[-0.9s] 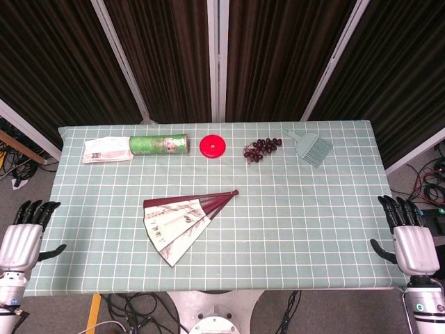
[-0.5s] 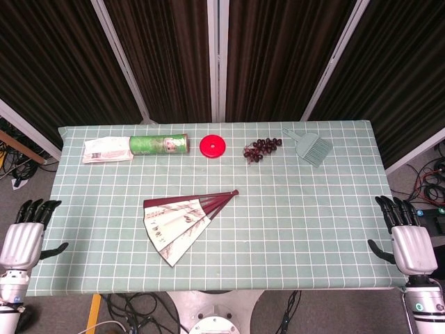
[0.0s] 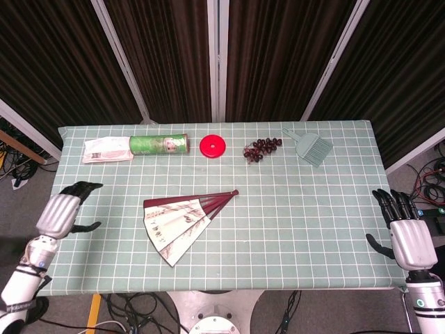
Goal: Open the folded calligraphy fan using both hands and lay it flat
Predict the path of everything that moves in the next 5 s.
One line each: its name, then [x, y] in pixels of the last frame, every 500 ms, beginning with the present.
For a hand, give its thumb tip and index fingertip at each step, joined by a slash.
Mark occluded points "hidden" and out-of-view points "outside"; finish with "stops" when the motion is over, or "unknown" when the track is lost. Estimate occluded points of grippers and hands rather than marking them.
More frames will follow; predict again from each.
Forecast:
calligraphy folding fan: [181, 221] [181, 221] [181, 221] [181, 221] [182, 222] [178, 219] [175, 198] [185, 195] [195, 197] [195, 193] [198, 188]
left robot hand: [100, 223]/[103, 185] [150, 203]/[161, 180] [170, 201]/[183, 183] [184, 203]/[192, 187] [188, 206]/[193, 194] [186, 201]/[187, 191] [179, 186]/[177, 176] [186, 185]/[184, 176] [194, 188]/[192, 178] [194, 187]/[193, 177] [178, 189]/[177, 178]
right robot hand: [367, 235]/[373, 191] [368, 235]/[373, 191] [371, 236]/[378, 192] [374, 235]/[381, 192] [375, 235]/[383, 191] [372, 233]/[379, 190] [331, 236]/[327, 207] [272, 225]/[264, 202] [226, 212]/[219, 192] [211, 201]/[211, 180] [229, 180]/[228, 164]

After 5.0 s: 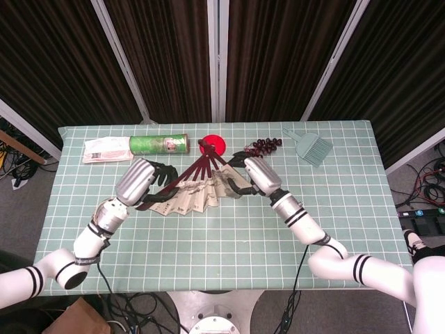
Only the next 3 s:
calligraphy folding fan: [198, 188] [205, 179] [213, 181] [230, 182] [239, 197] [238, 202] [238, 202]
left robot hand: [178, 189]/[177, 178] [163, 192]/[166, 181] [164, 199]/[170, 190] [171, 216]/[185, 199] [171, 233]/[192, 205] [153, 220]/[163, 181] [84, 228]/[77, 189]
right robot hand: [229, 180]/[228, 164] [264, 166]/[259, 158] [269, 178]/[265, 169] [277, 196]/[268, 171] [290, 223]/[279, 186] [299, 229]/[288, 186] [345, 222]/[347, 181]

